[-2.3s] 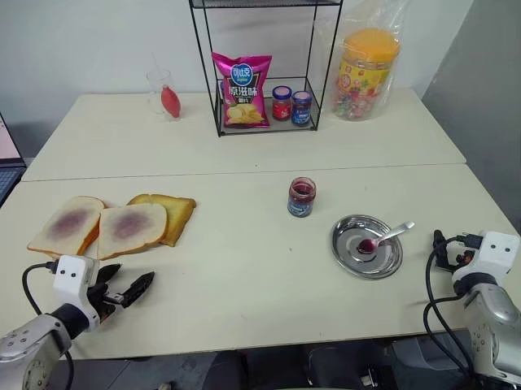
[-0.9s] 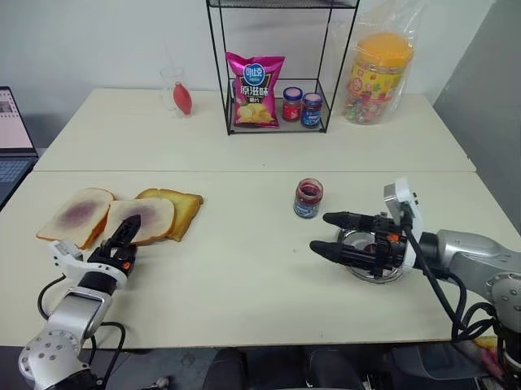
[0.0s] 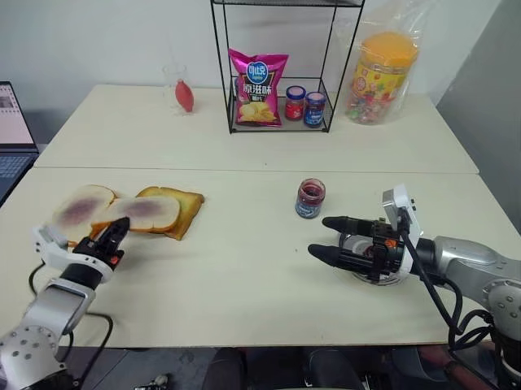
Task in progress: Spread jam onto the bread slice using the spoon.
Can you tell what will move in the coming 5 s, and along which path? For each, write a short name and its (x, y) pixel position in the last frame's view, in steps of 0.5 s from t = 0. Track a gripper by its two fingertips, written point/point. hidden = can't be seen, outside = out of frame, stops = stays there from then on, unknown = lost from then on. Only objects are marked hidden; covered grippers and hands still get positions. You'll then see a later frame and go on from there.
white bread slice with purple centre: (138, 214) (220, 240) (249, 256) (247, 252) (252, 252) (246, 253) stops
metal spoon: (392, 245) (393, 245) (393, 246) (394, 246) (399, 247) (391, 242) (390, 242) (390, 242) (392, 240) (389, 211) (358, 167)
left gripper: (129, 218)/(126, 223) (207, 233)/(203, 236) (237, 246)/(233, 247) (231, 246)/(225, 232) (248, 219)/(243, 186) (288, 240)/(290, 197) (294, 248)/(296, 204) (295, 248)/(297, 204) (295, 245)/(297, 201) (282, 228)/(279, 189) (270, 215)/(259, 180)
right gripper: (308, 248)/(322, 221) (312, 252)/(329, 226) (315, 252)/(334, 227) (329, 251)/(348, 230) (398, 238)/(421, 241) (407, 222)/(415, 230) (403, 216)/(409, 232) (400, 217)/(403, 232) (403, 218)/(404, 228) (403, 187)/(404, 196) (371, 140)/(373, 151)

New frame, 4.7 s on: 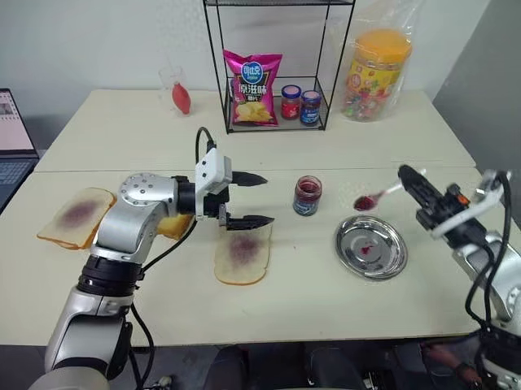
metal spoon: (387, 192) (339, 151) (328, 161) (321, 171) (319, 179) (322, 175) (326, 172) (328, 172) (330, 167) (290, 170) (248, 214)
left gripper: (274, 219)/(268, 181) (267, 212)/(252, 179) (269, 209)/(254, 175) (270, 207)/(255, 173) (270, 207)/(255, 173) (270, 207)/(255, 174) (270, 207)/(255, 174) (270, 206)/(256, 171) (271, 206)/(257, 171) (245, 225)/(235, 188) (210, 278)/(205, 236)
right gripper: (401, 167)/(402, 175) (350, 123)/(353, 134) (330, 136)/(333, 145) (315, 149)/(319, 156) (312, 159)/(316, 166) (320, 155)/(323, 163) (329, 150)/(332, 160) (335, 150)/(338, 160) (340, 145)/(343, 154) (296, 141)/(299, 150) (244, 187)/(249, 194)

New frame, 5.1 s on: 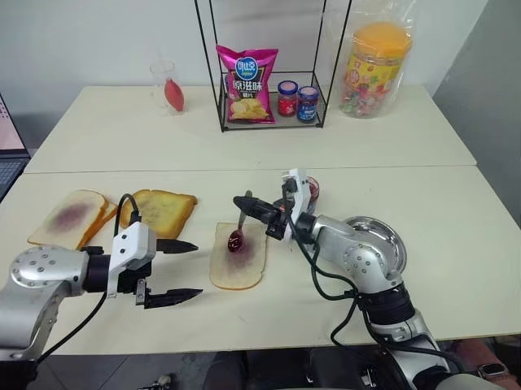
metal spoon: (240, 225) (237, 227) (239, 222) (241, 218) (234, 242) (237, 233) (243, 223) (245, 243) (257, 214) (274, 211) (319, 220)
left gripper: (203, 290)/(199, 248) (202, 291)/(192, 251) (201, 287)/(188, 249) (200, 280)/(186, 244) (200, 281)/(186, 245) (203, 278)/(189, 241) (206, 274)/(192, 237) (208, 273)/(195, 236) (208, 263)/(196, 227) (215, 236)/(206, 196) (247, 243)/(241, 203)
right gripper: (234, 198)/(239, 205) (227, 203)/(232, 209) (230, 199)/(234, 205) (235, 192)/(240, 199) (230, 215)/(234, 221) (232, 205)/(236, 211) (239, 195)/(243, 202) (240, 217)/(244, 222) (252, 188)/(256, 194) (269, 180)/(272, 186) (321, 193)/(323, 201)

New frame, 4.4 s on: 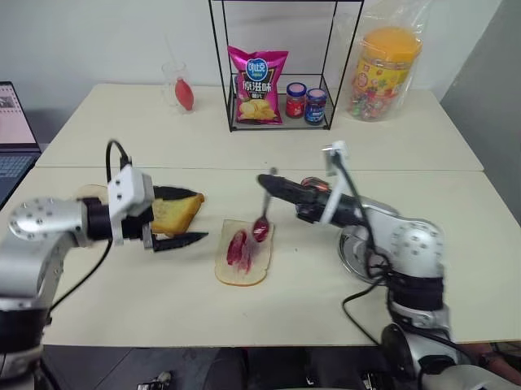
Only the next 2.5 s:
metal spoon: (265, 209) (310, 218) (354, 227) (390, 236) stops
left gripper: (208, 234)/(199, 194) (241, 242)/(234, 201) (273, 249)/(269, 208) (299, 255)/(297, 214) (296, 253)/(295, 211) (220, 204)/(208, 171)
right gripper: (258, 177)/(262, 183) (310, 190)/(313, 198) (363, 203)/(364, 213) (403, 214)/(404, 227) (406, 203)/(413, 227) (410, 235)/(436, 222)

